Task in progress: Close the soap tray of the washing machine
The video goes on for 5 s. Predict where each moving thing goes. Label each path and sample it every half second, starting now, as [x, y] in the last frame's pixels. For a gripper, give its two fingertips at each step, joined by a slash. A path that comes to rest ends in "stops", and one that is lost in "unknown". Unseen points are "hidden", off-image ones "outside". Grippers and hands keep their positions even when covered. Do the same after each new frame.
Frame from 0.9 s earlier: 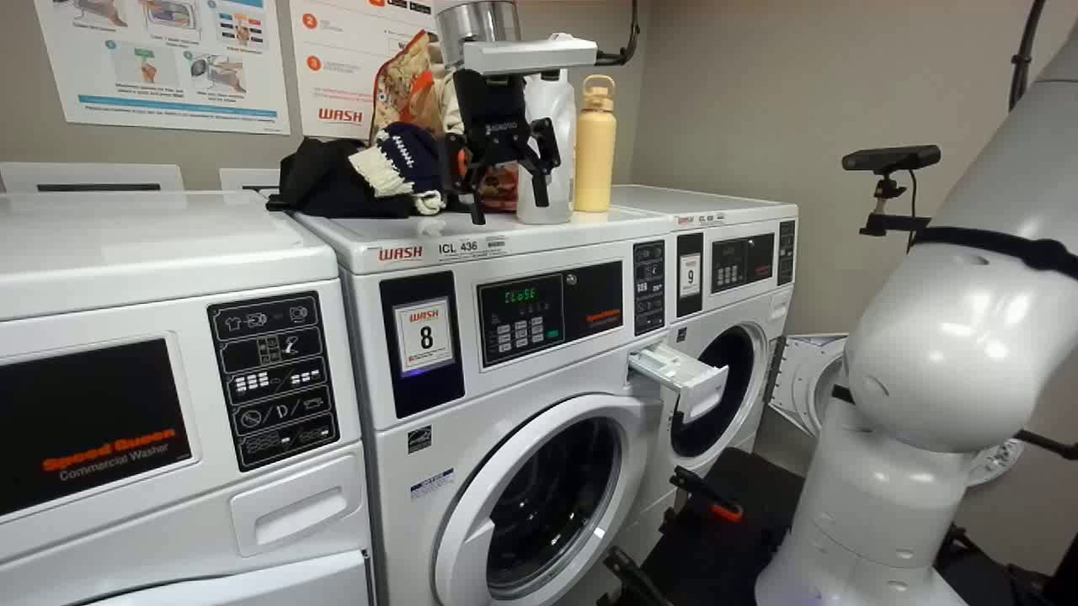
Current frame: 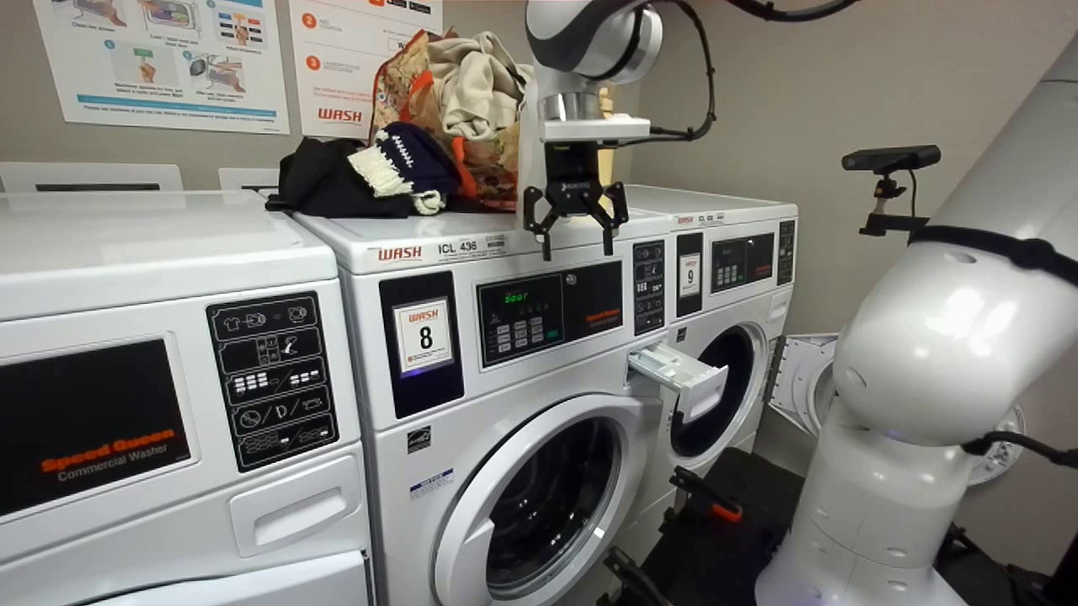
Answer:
gripper: [603, 256]/[547, 260] [647, 304]/[594, 301] [685, 337]/[636, 328] [741, 358]/[696, 348] [771, 377]/[728, 366] [773, 382]/[730, 371] [772, 387]/[729, 377] [767, 401]/[725, 390] [757, 409]/[717, 394] stops

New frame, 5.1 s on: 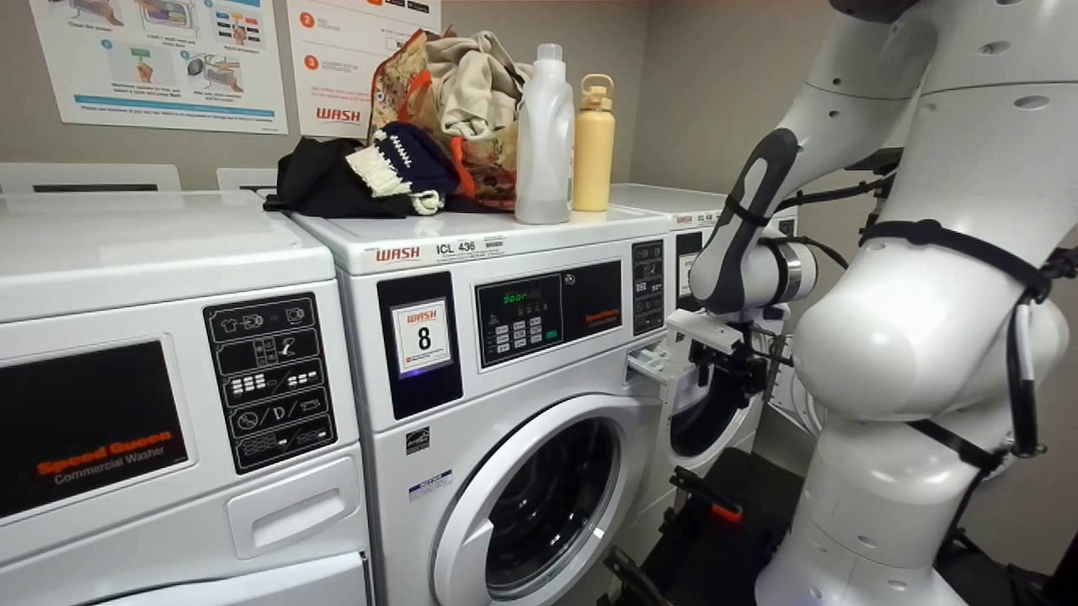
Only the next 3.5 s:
white soap tray: [669, 374] [648, 363] [638, 359] [632, 355] stops
gripper: [744, 406]/[706, 386] [703, 382]/[669, 359] [695, 385]/[661, 363] [681, 388]/[651, 366] [679, 393]/[649, 370] [686, 392]/[655, 371] [734, 378]/[694, 368] [755, 335]/[706, 334]

